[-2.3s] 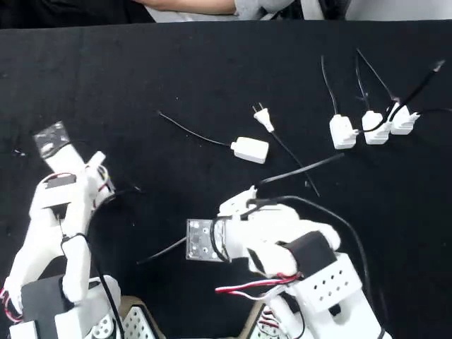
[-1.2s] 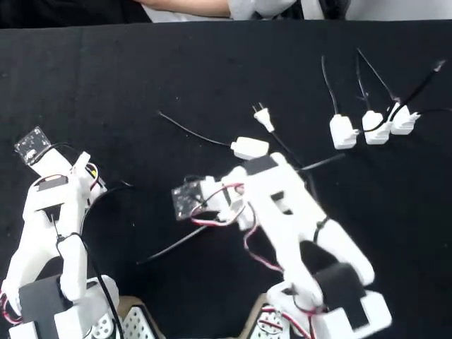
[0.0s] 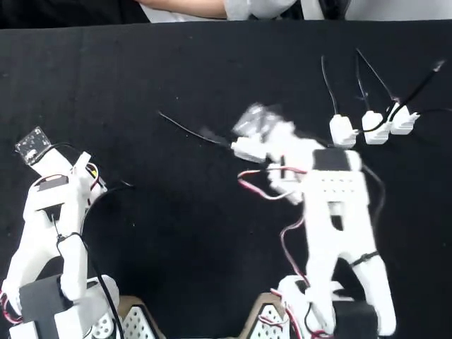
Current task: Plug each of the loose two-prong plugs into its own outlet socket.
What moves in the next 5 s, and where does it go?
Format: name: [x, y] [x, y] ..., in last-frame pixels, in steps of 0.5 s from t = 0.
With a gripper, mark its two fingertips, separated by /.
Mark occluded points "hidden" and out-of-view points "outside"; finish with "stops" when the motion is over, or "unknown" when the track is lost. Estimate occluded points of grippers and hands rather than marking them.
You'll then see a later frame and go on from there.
white socket block with black cord: hidden [321, 148] [316, 131] stops
right white robot gripper: [285, 186]/[297, 172] [313, 147]/[331, 141] [309, 126]/[328, 124] [306, 122]/[330, 120] [303, 107]/[333, 107] [300, 97]/[330, 98] [274, 115]/[303, 112] [247, 132]/[277, 126] [236, 150]/[266, 142] stops

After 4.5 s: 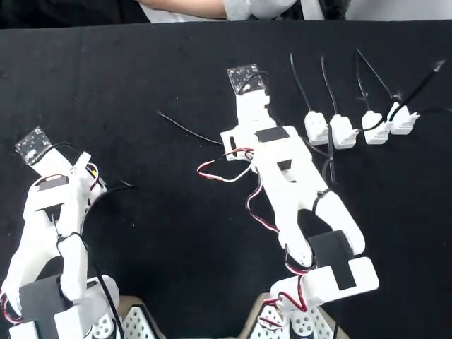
white socket block with black cord: [250, 150] [250, 150] [250, 150] [248, 152] [245, 155] [246, 153] hidden [240, 162] hidden [244, 167] [244, 167]
right white robot gripper: [236, 151]/[266, 143] [236, 151]/[266, 143] [253, 143]/[284, 139] [248, 149]/[275, 138] [240, 165]/[261, 143] [240, 161]/[263, 141] [241, 166]/[260, 146] [238, 167]/[257, 148] [232, 182]/[252, 163] [234, 179]/[254, 160] [237, 172]/[255, 155]

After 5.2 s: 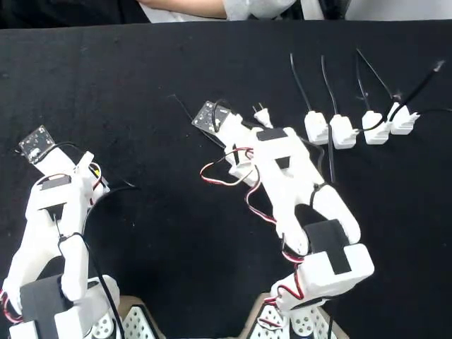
white socket block with black cord: [244, 167] hidden hidden hidden hidden hidden [225, 210] [226, 210] [226, 210] [227, 210] [230, 211]
left white robot gripper: [90, 187]/[97, 182] [90, 187]/[97, 182] [91, 187]/[98, 182] [92, 187]/[99, 182] [92, 187]/[99, 182] [92, 187]/[99, 182] [96, 189]/[104, 185] [111, 187]/[119, 185] [147, 190]/[156, 191] [180, 201]/[189, 204] [191, 206]/[200, 209]
right white robot gripper: [237, 173]/[254, 157] [231, 205]/[244, 186] [227, 226]/[237, 205] [226, 229]/[234, 208] [226, 232]/[236, 211] [230, 229]/[243, 207] [249, 208]/[267, 189] [268, 186]/[290, 174] [279, 176]/[303, 169] [286, 171]/[310, 166] [287, 171]/[311, 166]

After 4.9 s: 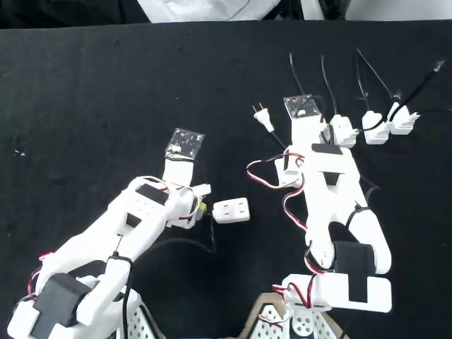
white plug with black cord: [321, 127] [323, 127] [325, 127] [321, 127] [312, 127] [304, 129] [305, 129] [310, 128] [313, 128] hidden hidden
white socket block with black cord: [230, 211] [231, 209] [230, 207] [230, 206] [230, 206] [219, 207] [213, 208] stops
left white robot gripper: [189, 205]/[198, 208] [199, 209]/[209, 213] [192, 207]/[202, 210] [180, 203]/[189, 205] [164, 200]/[173, 200] [155, 200]/[165, 200] [152, 201]/[161, 202] [171, 208]/[180, 212] [182, 213]/[191, 218] [177, 210]/[186, 213] [169, 204]/[179, 206]
right white robot gripper: [286, 171]/[310, 166] [290, 171]/[314, 166] [293, 171]/[317, 167] [284, 177]/[307, 172] [265, 186]/[288, 178] [242, 196]/[264, 184] [243, 190]/[265, 179] [259, 186]/[282, 177] [276, 171]/[299, 165] [277, 143]/[299, 135] [261, 125]/[279, 116]

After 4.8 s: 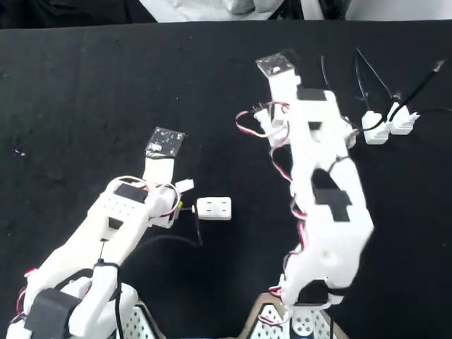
white plug with black cord: [263, 118] [263, 118] [266, 118] [269, 117] [265, 176] [258, 228] hidden hidden hidden [257, 230] [256, 219]
right white robot gripper: [263, 127]/[283, 117] [258, 122]/[272, 114] [261, 124]/[273, 117] [266, 127]/[277, 120] [264, 185]/[274, 177] [262, 238]/[268, 227] [266, 248]/[271, 236] [268, 248]/[272, 236] [265, 243]/[269, 231] [260, 237]/[264, 225] [258, 227]/[263, 215]

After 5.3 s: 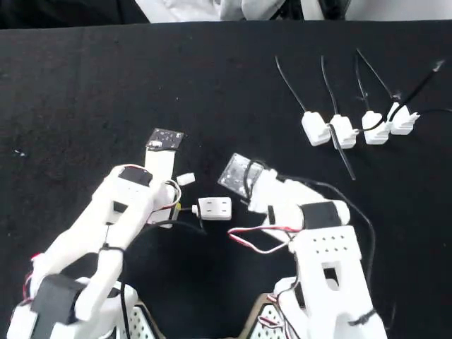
white plug with black cord: [256, 207] hidden [199, 171] [189, 176] [190, 176] [192, 176] [193, 177] hidden hidden hidden hidden
left white robot gripper: [167, 206]/[177, 208] [137, 182]/[149, 180] [137, 169]/[156, 167] [157, 168]/[175, 168] [164, 168]/[178, 169] [172, 169]/[181, 170] [177, 168]/[182, 170] [176, 169]/[181, 171] [175, 172]/[181, 173] [171, 171]/[178, 173] [165, 169]/[175, 171]
right white robot gripper: [257, 215]/[263, 204] [215, 188]/[223, 179] [198, 178]/[206, 169] [189, 182]/[196, 173] [190, 183]/[197, 174] [191, 184]/[199, 175] [191, 184]/[199, 174] [182, 185]/[188, 175] [174, 183]/[181, 174] [171, 182]/[178, 172] [169, 184]/[175, 174]

